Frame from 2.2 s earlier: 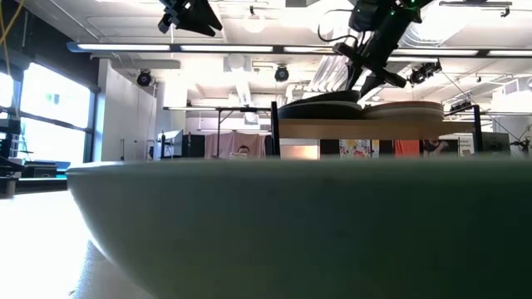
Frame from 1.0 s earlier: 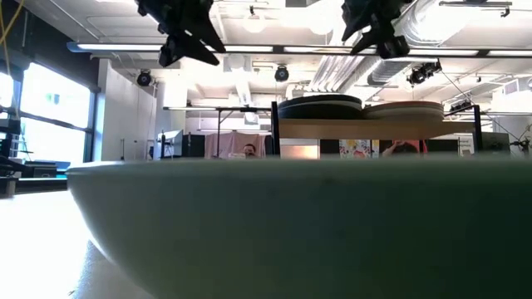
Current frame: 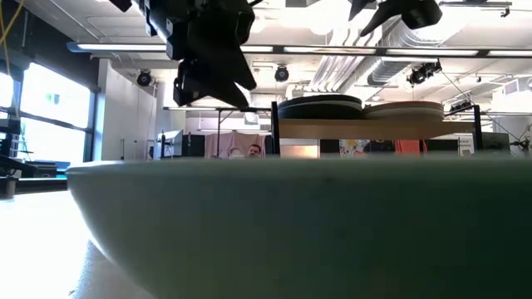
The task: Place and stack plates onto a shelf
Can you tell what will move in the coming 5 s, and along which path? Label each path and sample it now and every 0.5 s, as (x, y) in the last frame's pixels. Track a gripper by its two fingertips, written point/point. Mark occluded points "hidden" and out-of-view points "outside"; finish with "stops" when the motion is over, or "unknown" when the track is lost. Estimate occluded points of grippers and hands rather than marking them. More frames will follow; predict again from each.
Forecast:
pale green plate: (332, 223) (332, 223) (338, 219) (344, 215) (348, 200) (342, 143) (309, 117) (287, 99) (285, 80) (291, 69) (294, 64)
robot's left gripper: (248, 100)/(254, 85) (237, 136)/(243, 121) (240, 171)/(246, 154) (229, 212)/(235, 196) (232, 207)/(233, 203) (261, 150)/(261, 149) (257, 117)/(257, 117) (243, 97)/(243, 97) (240, 82)/(240, 82) (252, 66)/(253, 66) (252, 66)/(252, 66)
robot's right gripper: (351, 25)/(360, 36) (351, 22)/(361, 33) (351, 23)/(361, 33) (350, 28)/(360, 38) (350, 33)/(360, 43) (349, 32)/(358, 42) (349, 32)/(357, 42) (339, 39)/(349, 51) (331, 50)/(339, 58) (329, 51)/(335, 57) (328, 52)/(329, 53)

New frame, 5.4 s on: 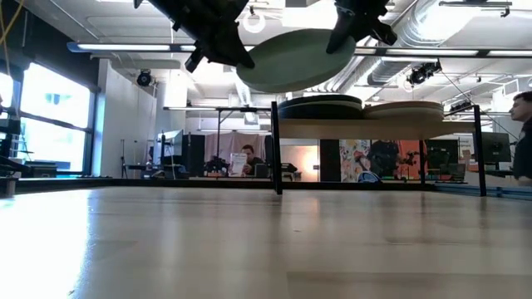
pale green plate: (296, 61) (302, 63) (308, 66) (312, 63) (322, 84) (321, 93) (320, 97) stops
robot's left gripper: (252, 67)/(252, 66) (255, 67)/(259, 61) (244, 32)/(248, 23) (240, 42)/(244, 34) (240, 42)/(244, 33) (240, 43)/(243, 35) (240, 43)/(243, 35) (239, 44)/(243, 36) (239, 44)/(243, 36) (239, 44)/(243, 36) (236, 33)/(239, 24)
robot's right gripper: (329, 53)/(329, 53) (334, 56)/(334, 56) (340, 61)/(340, 61) (339, 64)/(339, 64) (354, 86)/(354, 86) (346, 97)/(346, 97) (347, 100)/(348, 101) (342, 94)/(350, 101) (350, 95)/(359, 101) (357, 86)/(365, 93) (351, 69)/(358, 78)

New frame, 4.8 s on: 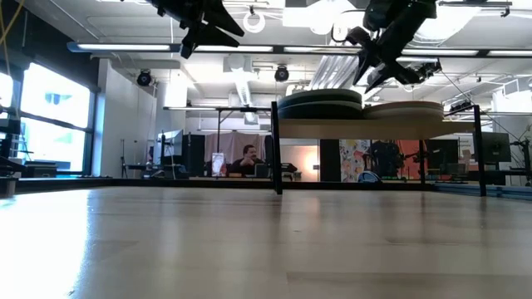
robot's left gripper: (239, 44)/(243, 36) (212, 0)/outside outside (149, 32)/(146, 24) (141, 82)/(138, 76) (139, 95)/(136, 91) (141, 95)/(137, 93) (141, 95)/(137, 93) (140, 87)/(136, 84) (139, 81)/(135, 78) (139, 81)/(135, 78)
robot's right gripper: (355, 86)/(364, 93) (361, 31)/(365, 40) (375, 0)/(373, 11) (377, 50)/(374, 61) (386, 75)/(381, 86) (391, 89)/(385, 99) (391, 109)/(387, 117) (395, 119)/(391, 126) (400, 125)/(396, 132) (412, 75)/(405, 84) (416, 66)/(409, 76)

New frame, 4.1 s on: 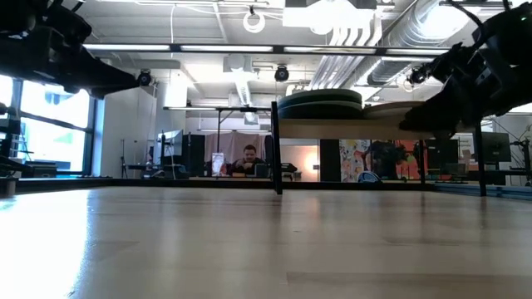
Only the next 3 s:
robot's right gripper: (402, 119)/(398, 126) (414, 65)/(408, 75) (416, 70)/(409, 80) stops

